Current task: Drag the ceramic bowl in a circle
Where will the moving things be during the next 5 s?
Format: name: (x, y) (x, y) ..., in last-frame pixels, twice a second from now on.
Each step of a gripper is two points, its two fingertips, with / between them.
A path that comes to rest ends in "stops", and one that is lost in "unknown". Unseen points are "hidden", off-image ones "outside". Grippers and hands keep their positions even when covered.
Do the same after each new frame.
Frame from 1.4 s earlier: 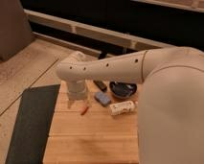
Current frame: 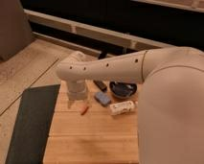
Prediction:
robot's right gripper: (71, 109)/(91, 106) (71, 109)/(91, 106) (80, 98)/(99, 96) (92, 84)/(110, 82) (96, 85)/(113, 83) (112, 79)/(127, 83) (126, 81)/(140, 87) (126, 82)/(140, 89) (127, 85)/(142, 92) (128, 90)/(141, 97) (130, 93)/(137, 97)

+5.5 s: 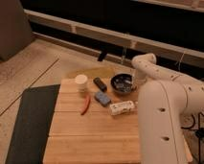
black ceramic bowl: (123, 84) (125, 79) (117, 82) (118, 90) (127, 88) (123, 83) (111, 85) (115, 87) (118, 85) (113, 87) (115, 89)
black rectangular eraser: (100, 85) (100, 85) (99, 85) (98, 85) (98, 85) (98, 85) (94, 86) stops
robot's right gripper: (136, 89)/(137, 90) (136, 86)/(137, 86) (127, 88)/(128, 88) (130, 94)/(131, 94) (143, 94)/(144, 94) (134, 88)/(135, 89) (122, 90)/(123, 90) (134, 92)/(135, 93) (134, 90)/(135, 90) (124, 92)/(130, 94) (120, 92)/(137, 97)

